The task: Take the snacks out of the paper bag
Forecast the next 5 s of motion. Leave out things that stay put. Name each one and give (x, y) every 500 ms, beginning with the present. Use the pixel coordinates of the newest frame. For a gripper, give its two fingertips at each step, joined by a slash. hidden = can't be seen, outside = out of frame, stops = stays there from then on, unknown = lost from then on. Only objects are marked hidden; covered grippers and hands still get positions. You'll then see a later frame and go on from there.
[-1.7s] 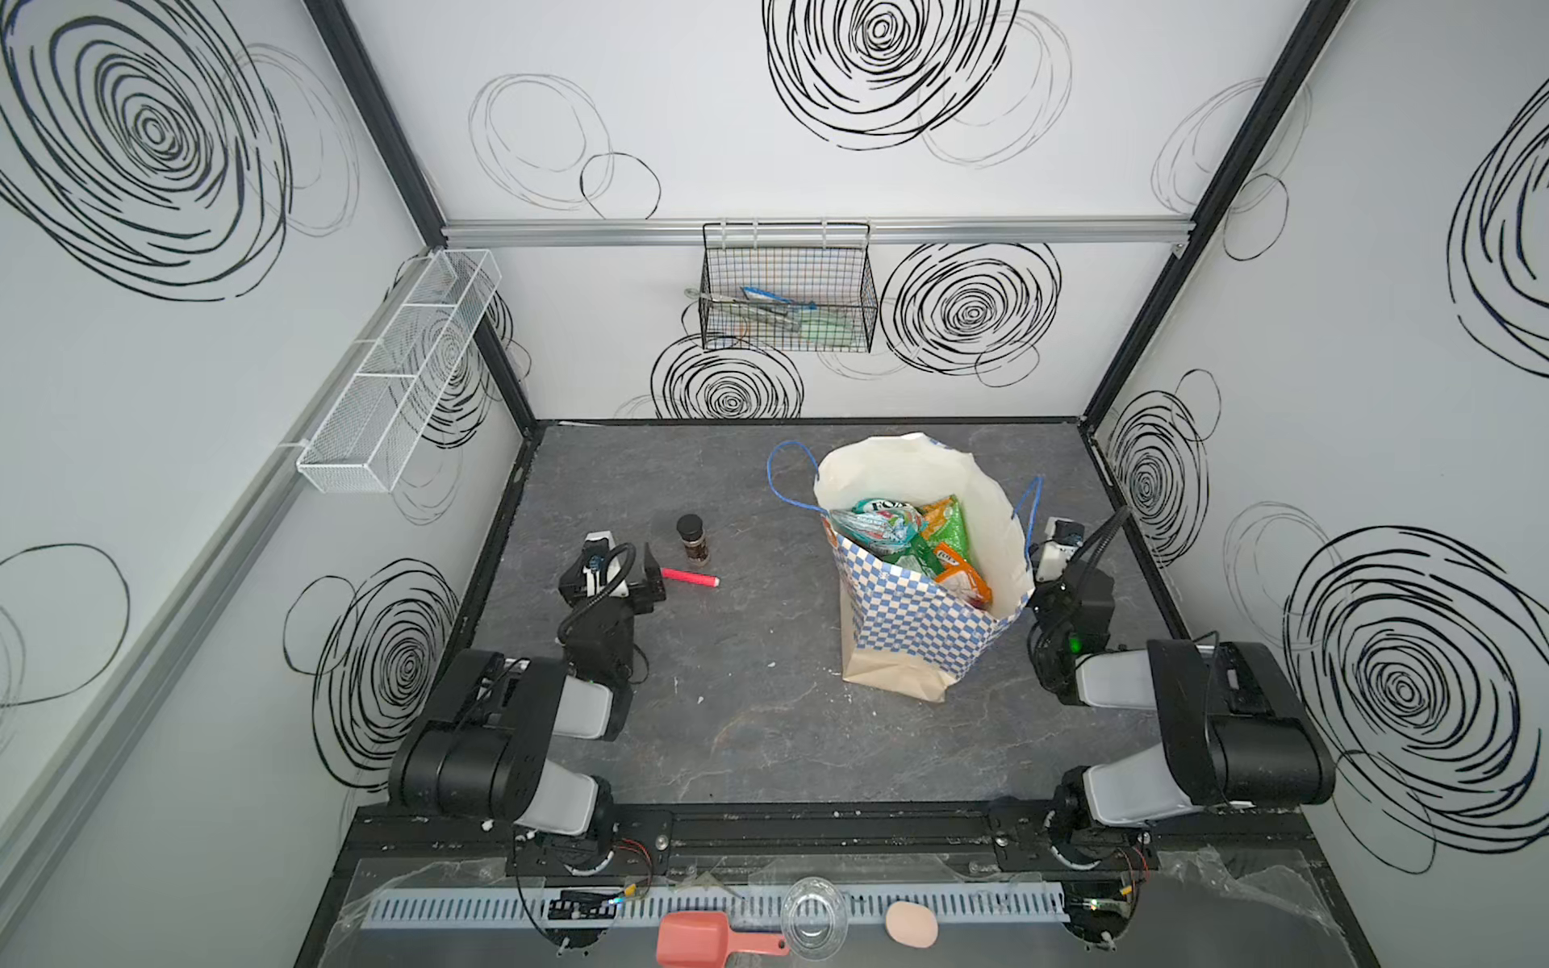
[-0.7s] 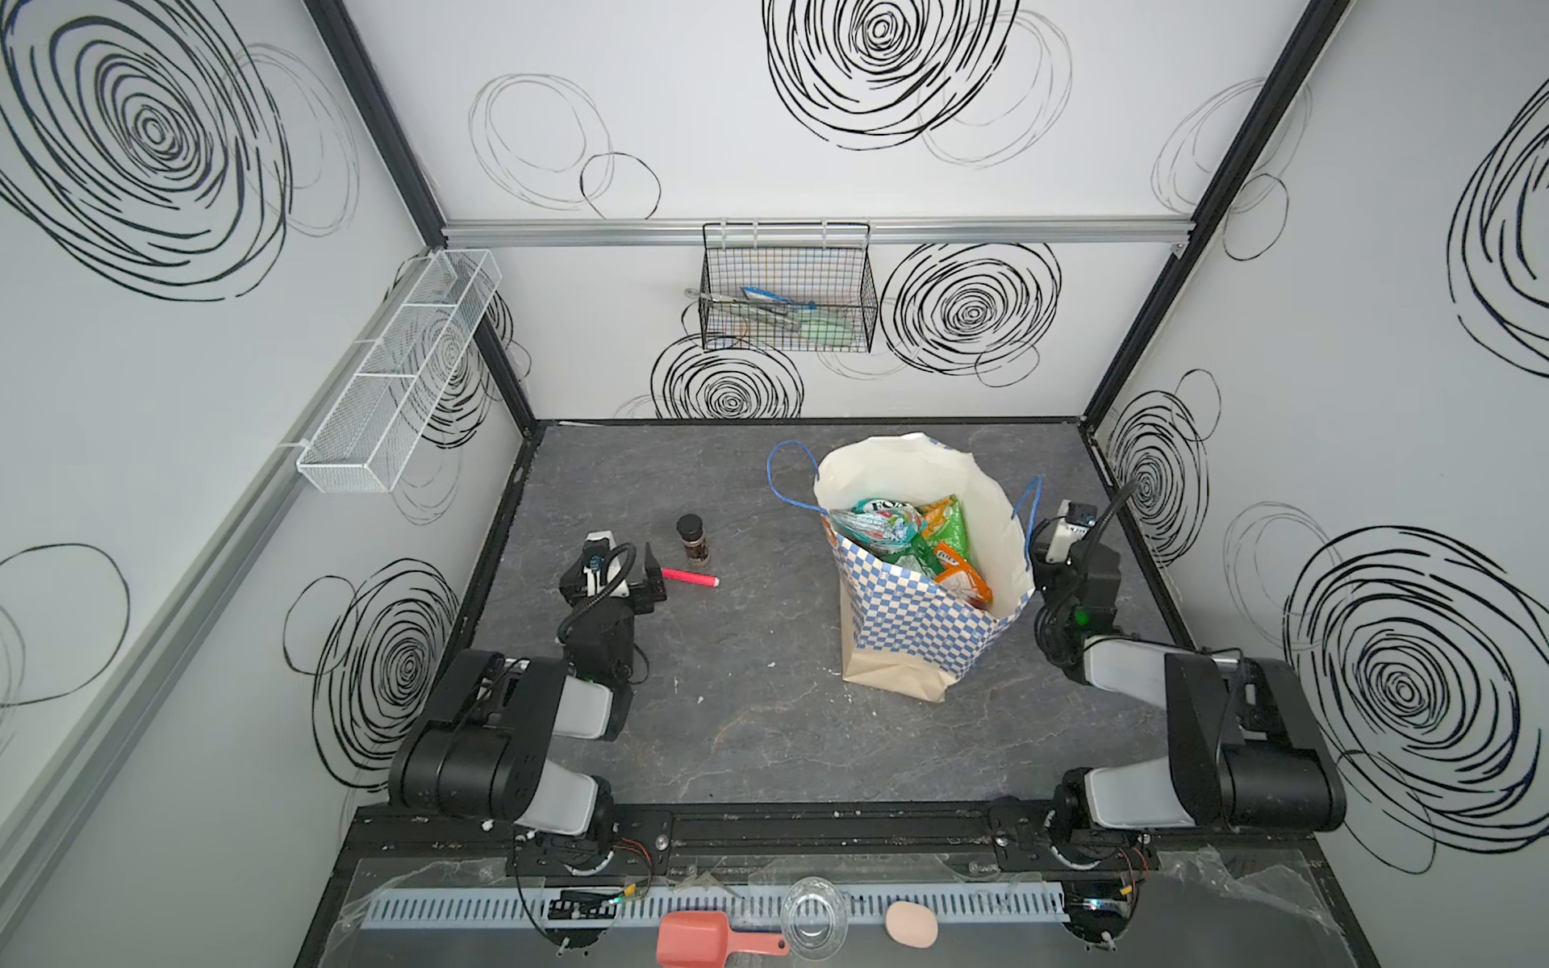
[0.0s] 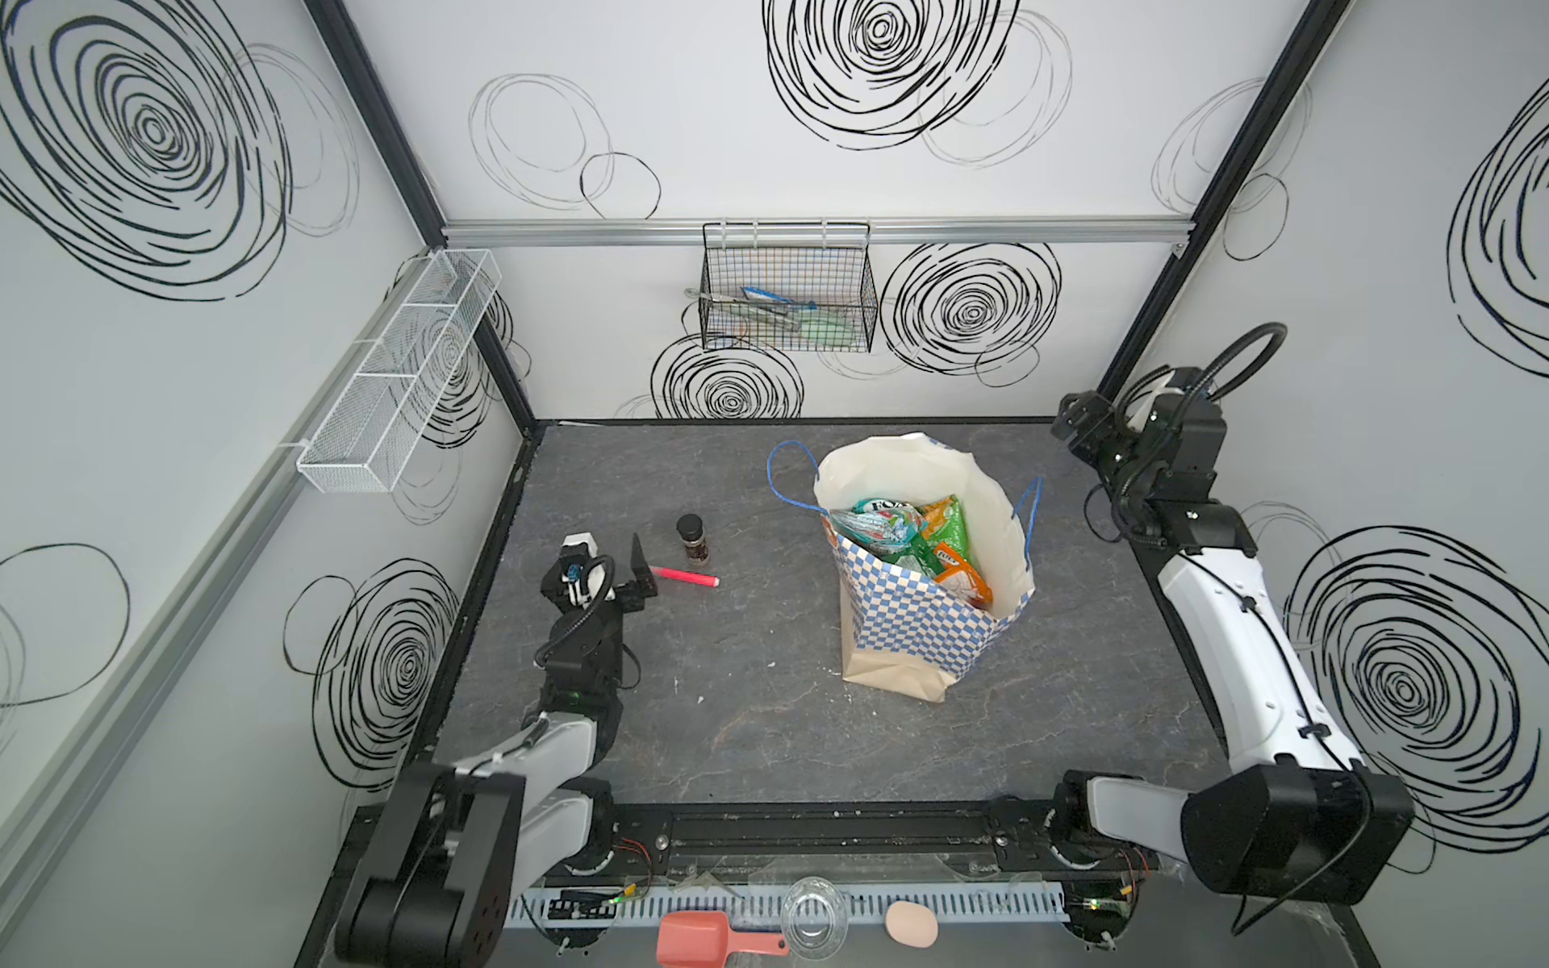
green and orange snack packet: (944, 532) (944, 532) (944, 532) (950, 540) (951, 540) (949, 542) (949, 546) (947, 546) (941, 540) (923, 508) (915, 450)
robot's left gripper: (573, 546)/(635, 536) (613, 447)/(681, 438) (786, 426)/(853, 457) (796, 451)/(859, 487) (783, 455)/(845, 491) (779, 456)/(842, 490) (776, 454)/(838, 488) (767, 480)/(827, 516) (741, 493)/(801, 531) (741, 491)/(801, 530) (756, 494)/(813, 534)
robot's right gripper: (1067, 396)/(1117, 431) (927, 307)/(986, 318) (874, 481)/(933, 477) (917, 506)/(977, 504) (910, 511)/(971, 507) (908, 537)/(970, 529) (915, 520)/(974, 518) (932, 532)/(946, 532) (929, 517)/(930, 517) (928, 472)/(929, 472) (919, 455)/(920, 455)

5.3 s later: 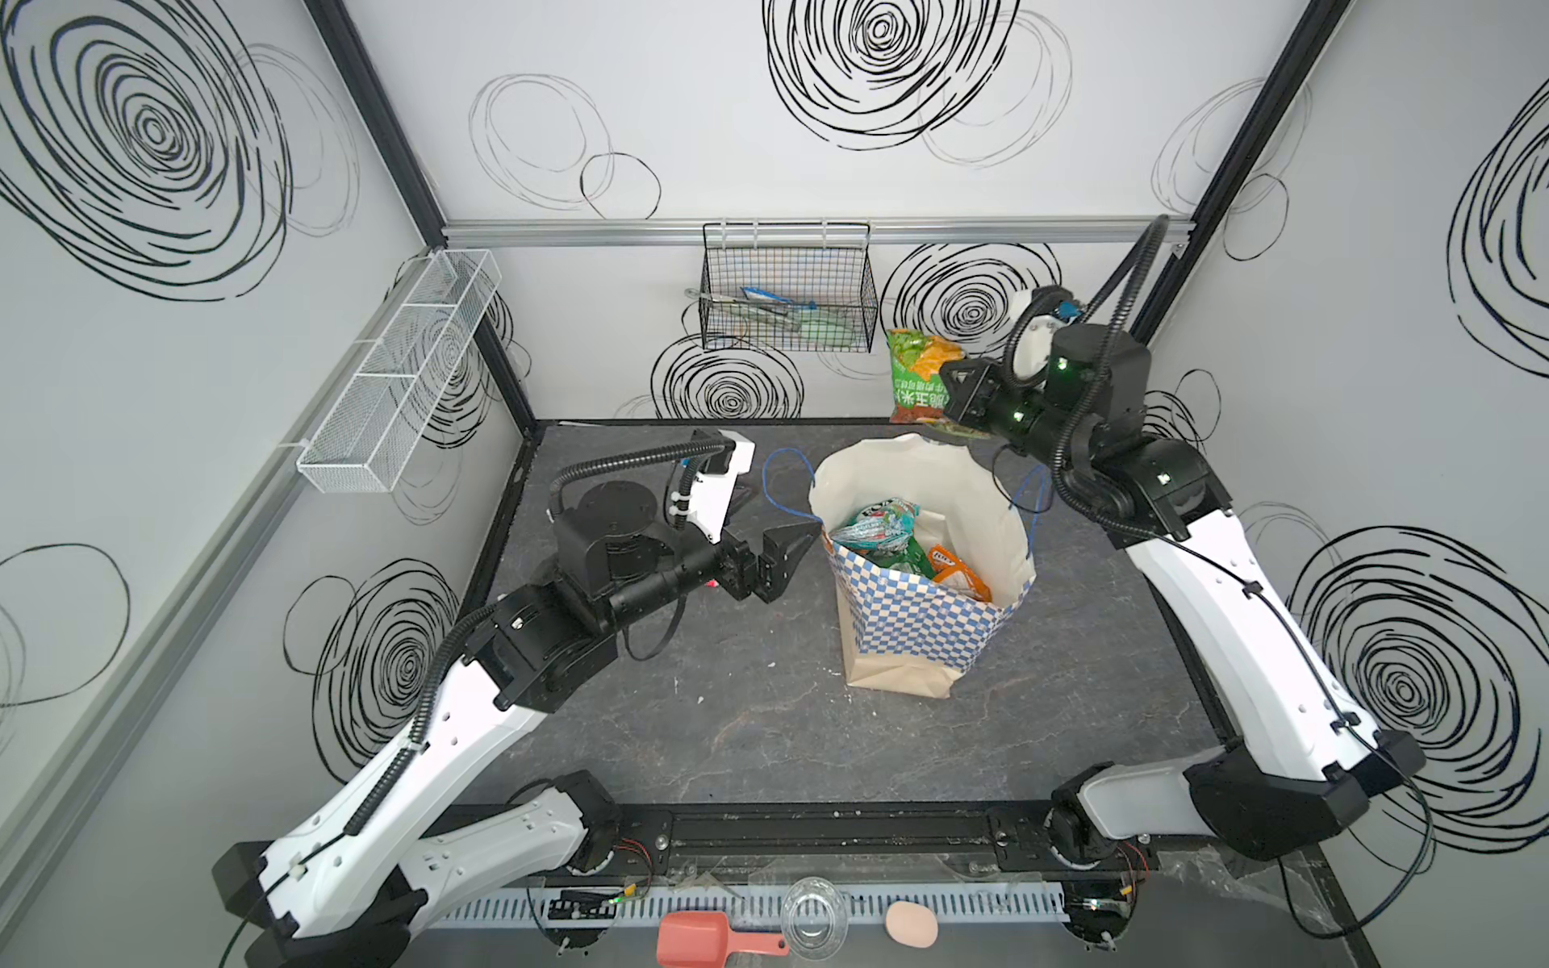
green and orange snack packet: (925, 378) (1075, 310) (1064, 443) (1050, 561) (1028, 606) stops
robot's left gripper: (763, 487)/(819, 527) (837, 497)/(877, 557) (866, 526)/(907, 599) (877, 539)/(919, 613) (873, 540)/(917, 613) (864, 538)/(910, 610) (855, 526)/(906, 593) (817, 512)/(874, 573) (775, 486)/(835, 540) (785, 497)/(841, 553) (787, 498)/(841, 554)
robot's right gripper: (950, 366)/(951, 367) (1107, 298)/(1107, 299) (1113, 457)/(1113, 458) (1065, 549)/(1065, 549) (1037, 584)/(1042, 594) (1050, 539)/(1072, 578) (1081, 402)/(1108, 448) (935, 345)/(984, 363) (861, 507)/(919, 492) (877, 564)/(925, 552) (875, 580)/(924, 568)

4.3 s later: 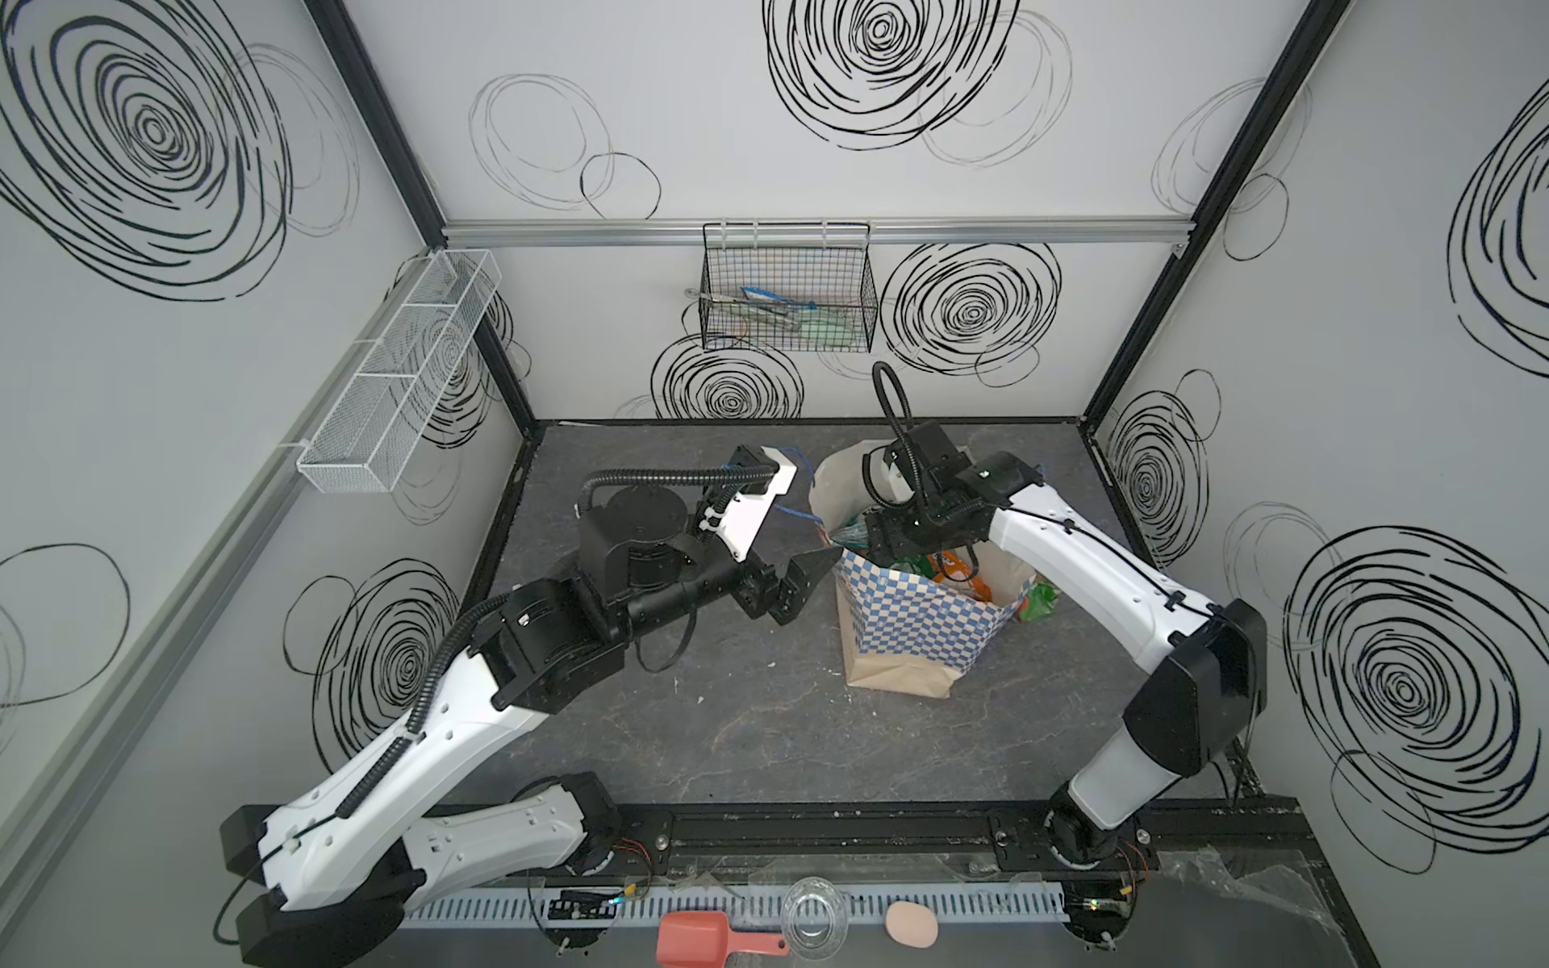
green and yellow snack packet: (905, 564) (902, 565) (899, 567) (895, 569) (882, 547) (877, 514) (882, 478) (894, 426) (960, 353) (1066, 396) (1080, 548)
robot's left gripper: (784, 496)/(840, 552) (786, 498)/(841, 554) (784, 498)/(839, 554) (782, 499)/(837, 556) (782, 502)/(837, 558) (782, 502)/(837, 558) (783, 502)/(838, 558) (783, 503)/(838, 559) (791, 504)/(844, 560) (847, 539)/(886, 605) (903, 611)/(921, 702)
robot's right gripper: (875, 547)/(924, 535) (877, 580)/(926, 567) (870, 584)/(917, 574) (878, 580)/(899, 576) (895, 567)/(904, 566) (896, 525)/(906, 524) (909, 472)/(919, 472) (909, 444)/(919, 445) (963, 356)/(972, 359) (1108, 408)/(1113, 416) (1080, 585)/(1082, 595)

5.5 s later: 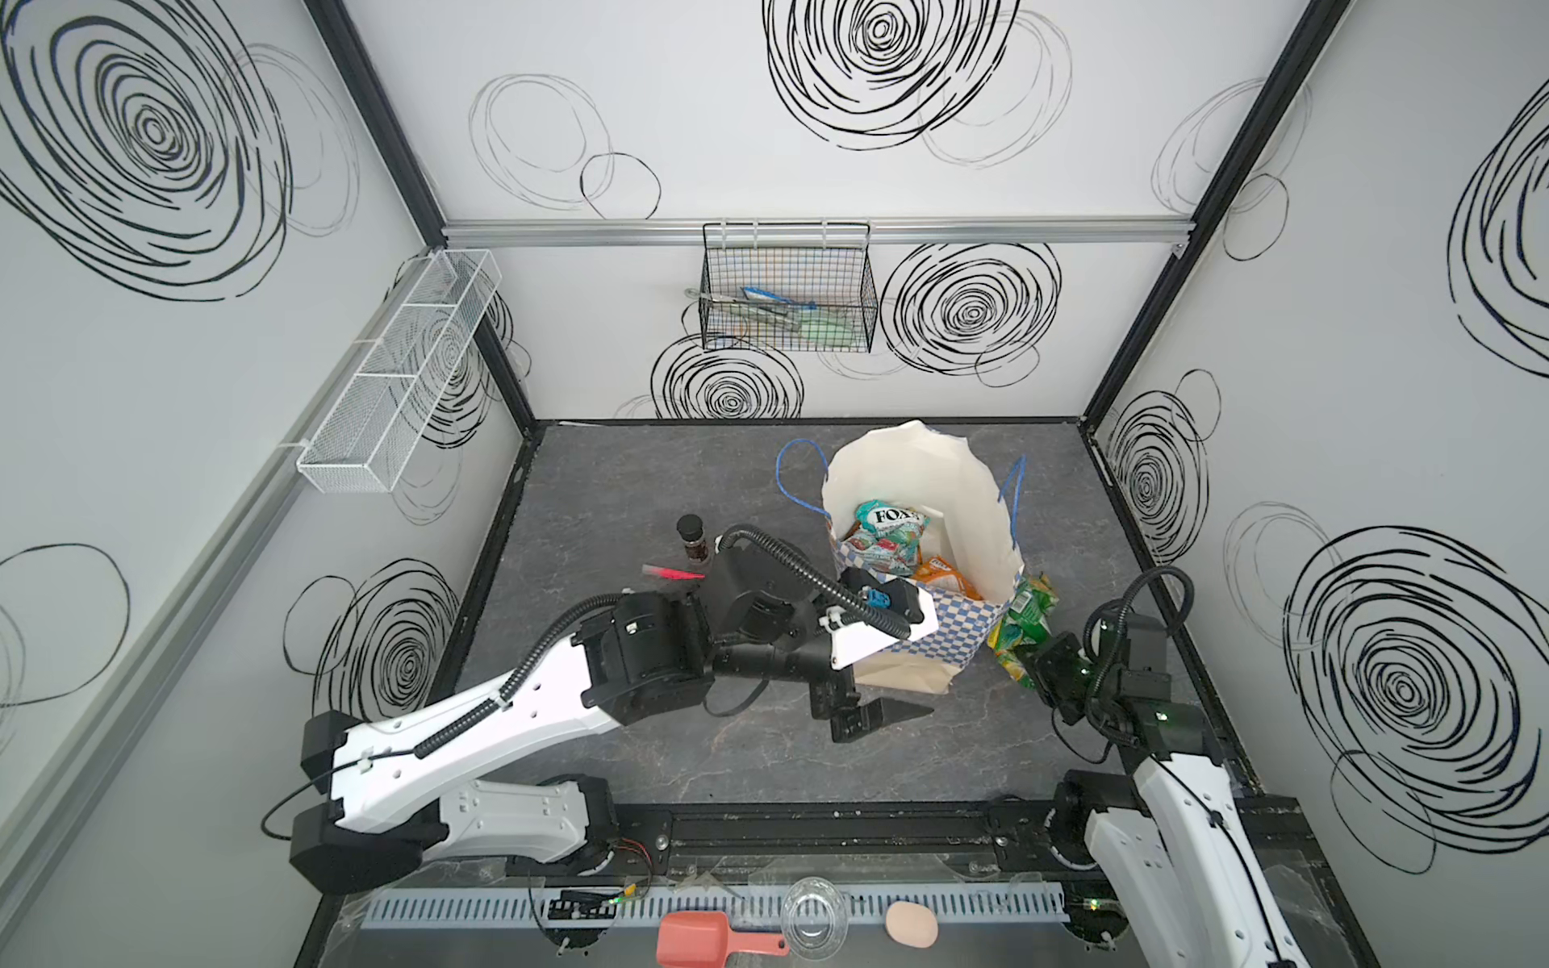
green and yellow snack packet: (1019, 634) (1002, 658) stops
orange snack packet: (937, 581) (937, 581) (937, 581) (937, 581) (937, 581) (937, 581) (934, 580) (927, 577) (920, 574) (912, 568) (905, 563)
robot's left gripper: (912, 617)/(929, 710) (913, 613)/(931, 706) (914, 599)/(936, 691) (899, 574)/(931, 662) (863, 544)/(905, 627) (843, 537)/(890, 614) (823, 532)/(874, 601) stops
robot's right gripper: (1018, 652)/(1023, 661) (998, 667)/(1011, 685) (1001, 645)/(1032, 682) (1031, 529)/(1077, 569) (1018, 351)/(1064, 386) (844, 420)/(901, 425) (867, 545)/(925, 540) (877, 569)/(932, 566) (876, 577)/(924, 576) (892, 578)/(905, 578) (899, 573)/(900, 573)

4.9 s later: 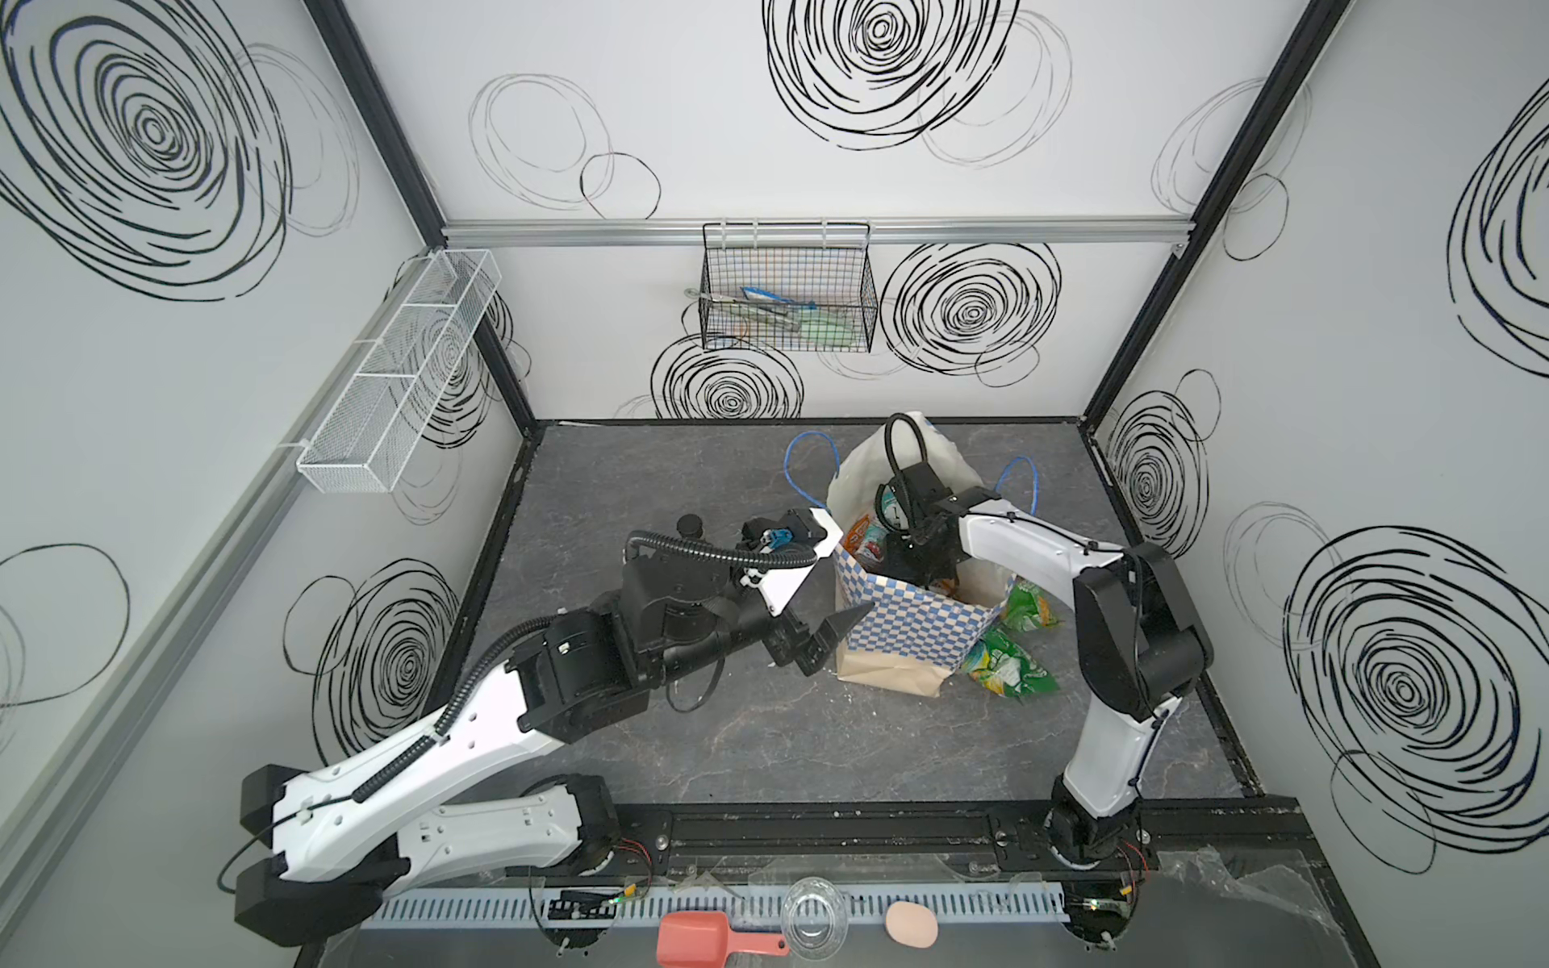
teal candy packet: (893, 515) (893, 503) (893, 490) (893, 477) (897, 471) (903, 454) (914, 387) (935, 322) (1060, 327) (1064, 448) (1041, 514)
robot's right gripper: (898, 574)/(900, 574) (899, 567)/(900, 567) (900, 538)/(901, 538) (900, 526)/(901, 526) (906, 509)/(907, 509) (895, 509)/(896, 509) (888, 491)/(889, 490) (926, 362)/(927, 362) (1050, 359)/(1051, 359) (1043, 463)/(1044, 463) (1004, 513)/(1004, 513)

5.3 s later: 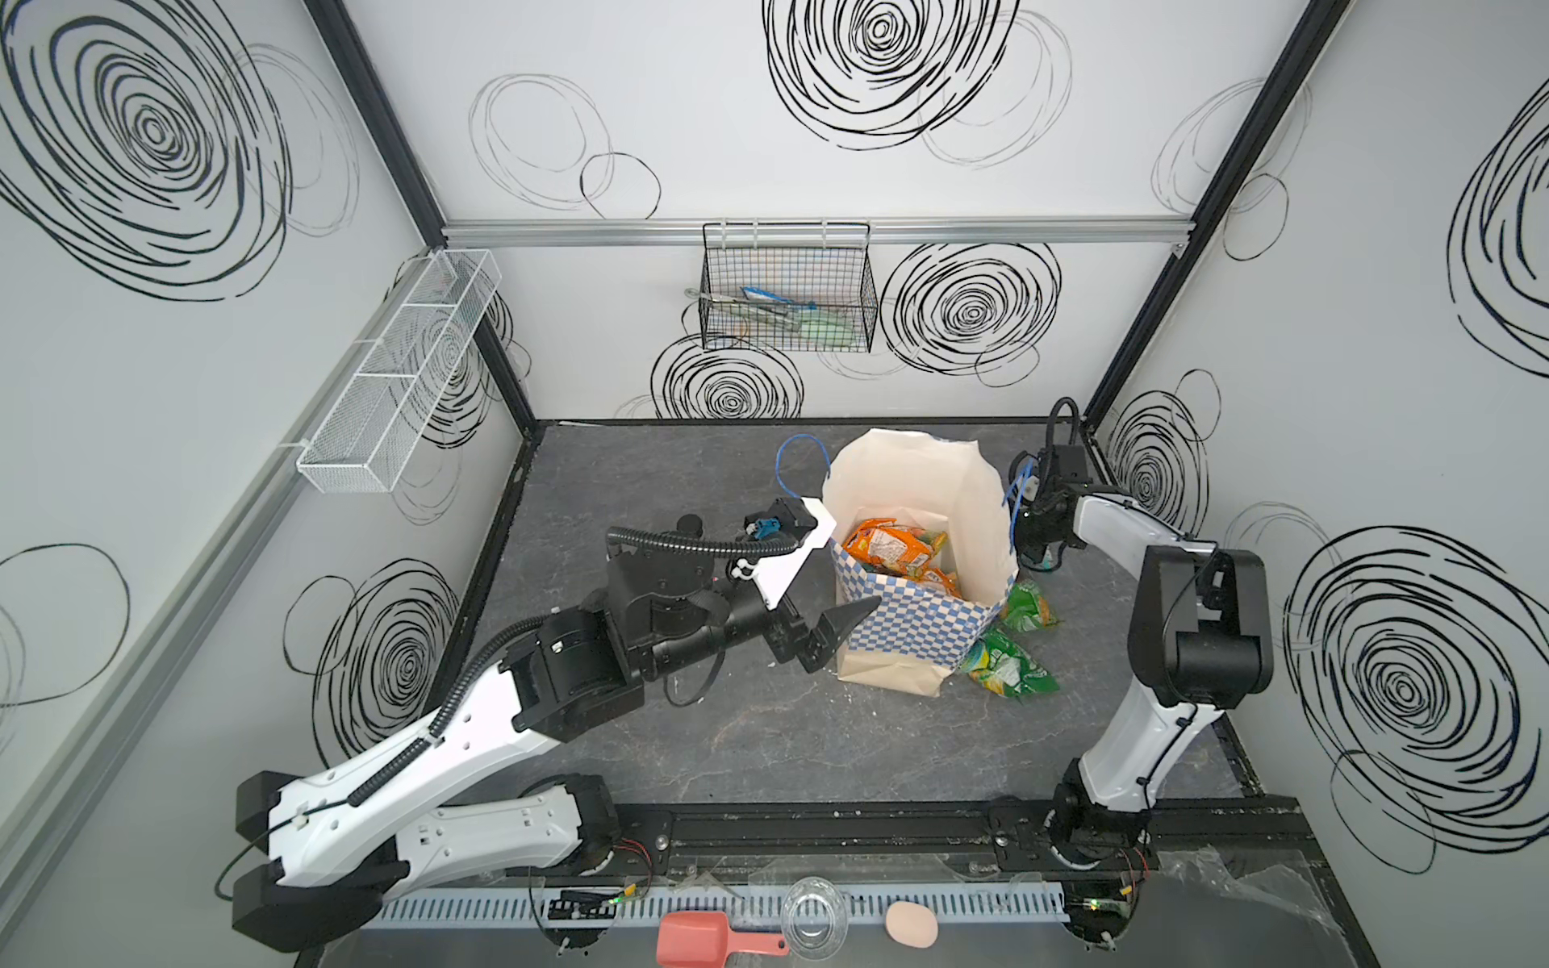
robot's left gripper: (826, 529)/(877, 598) (823, 528)/(874, 595) (819, 524)/(871, 590) (812, 518)/(864, 580) (807, 514)/(859, 574) stops
robot's right gripper: (982, 537)/(982, 538) (975, 527)/(1001, 544) (1022, 442)/(1057, 467) (1021, 324)/(1059, 346) (860, 378)/(907, 377) (861, 506)/(908, 498) (869, 567)/(915, 558) (872, 586)/(917, 578) (877, 586)/(899, 582) (884, 579)/(889, 578) (886, 565)/(888, 565)

